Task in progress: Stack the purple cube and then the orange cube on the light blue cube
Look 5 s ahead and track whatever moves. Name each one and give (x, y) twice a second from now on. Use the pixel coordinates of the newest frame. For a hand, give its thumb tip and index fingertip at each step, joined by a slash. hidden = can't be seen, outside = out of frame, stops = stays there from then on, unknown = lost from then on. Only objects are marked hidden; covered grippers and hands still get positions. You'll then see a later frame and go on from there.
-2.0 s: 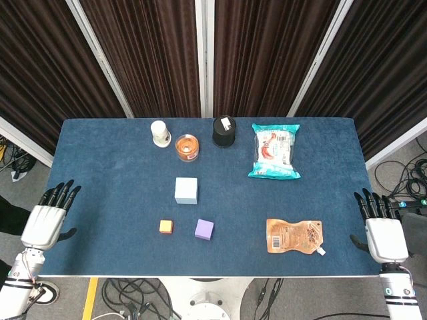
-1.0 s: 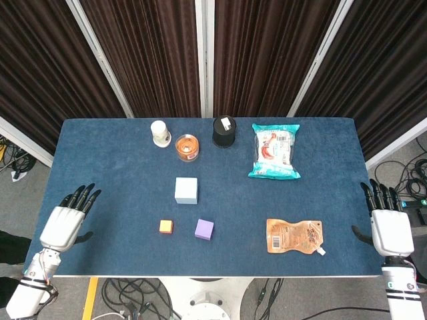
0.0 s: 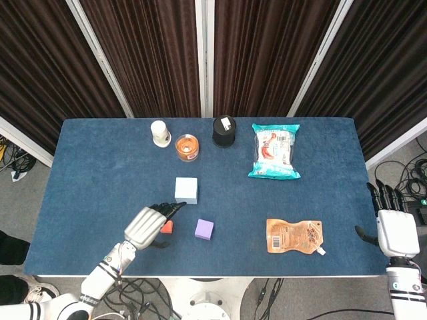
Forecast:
purple cube: (204, 229) (204, 229) (204, 229) (204, 229) (203, 225) (190, 201) (186, 190) (187, 187) stops
left robot hand: (169, 243)/(186, 203) (182, 238)/(202, 199) (189, 247)/(212, 213) (198, 241)/(218, 215) (199, 235)/(213, 213) (188, 211)/(200, 187) (184, 199)/(196, 175) (184, 196)/(199, 174) stops
right robot hand: (356, 227)/(367, 183) (362, 224)/(377, 181) (369, 223)/(389, 179) (369, 223)/(390, 179) (369, 223)/(390, 179) (367, 224)/(386, 180) (364, 224)/(383, 180) (362, 224)/(378, 180) (362, 223)/(378, 179) (361, 222)/(377, 178) (359, 223)/(374, 179)

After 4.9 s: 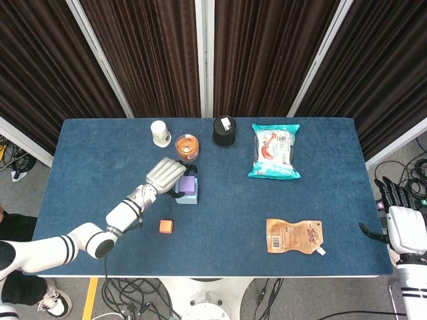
orange cube: (166, 227) (166, 227) (166, 227) (166, 227) (166, 227) (166, 227) (166, 227) (166, 228) (152, 220) (130, 184) (152, 177)
left robot hand: (184, 193)/(197, 172) (181, 194)/(197, 165) (156, 194)/(172, 158) (124, 215)/(134, 179) (145, 232)/(156, 204) (158, 238)/(168, 213) (165, 237)/(174, 213) (169, 235)/(177, 214) (156, 227)/(162, 206) (135, 191)/(141, 169) (156, 184)/(165, 164)

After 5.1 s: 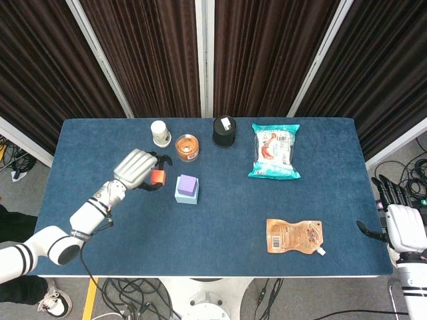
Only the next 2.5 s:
orange cube: (158, 177) (177, 183) (185, 181) stops
left robot hand: (162, 184)/(171, 164) (181, 191)/(193, 171) (189, 188)/(201, 170) (191, 189)/(203, 171) (186, 195)/(204, 166) (150, 192)/(168, 156)

